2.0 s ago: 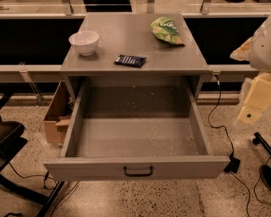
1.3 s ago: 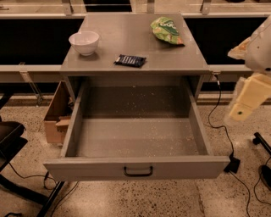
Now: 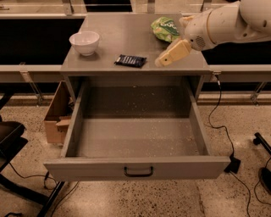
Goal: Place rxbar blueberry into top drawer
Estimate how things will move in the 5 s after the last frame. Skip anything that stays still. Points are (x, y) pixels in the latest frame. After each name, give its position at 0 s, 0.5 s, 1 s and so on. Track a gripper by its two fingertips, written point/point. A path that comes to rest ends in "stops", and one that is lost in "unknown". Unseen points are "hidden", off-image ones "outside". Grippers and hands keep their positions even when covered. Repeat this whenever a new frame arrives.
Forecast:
robot gripper: (158, 63)/(181, 21) (153, 62)/(174, 22) (143, 61)/(164, 26) (134, 61)/(153, 31) (129, 64)/(148, 36) (127, 67)/(145, 41) (126, 67)/(144, 44) (125, 67)/(138, 49) (126, 63)/(134, 52) (128, 60)/(132, 54) (128, 60)/(133, 54)

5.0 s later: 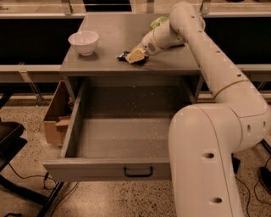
dark blue rxbar blueberry: (133, 58) (140, 48) (153, 40) (163, 40) (159, 88) (152, 133) (148, 143) stops
robot gripper: (128, 60)/(133, 54) (135, 50)/(139, 44) (147, 42)/(151, 36) (157, 42)/(161, 35) (153, 91)/(158, 84) (147, 136)/(151, 129) (143, 145)/(147, 139) (143, 145)/(147, 139) (142, 146)/(150, 136) (141, 147)/(156, 132) (152, 131)/(169, 104)

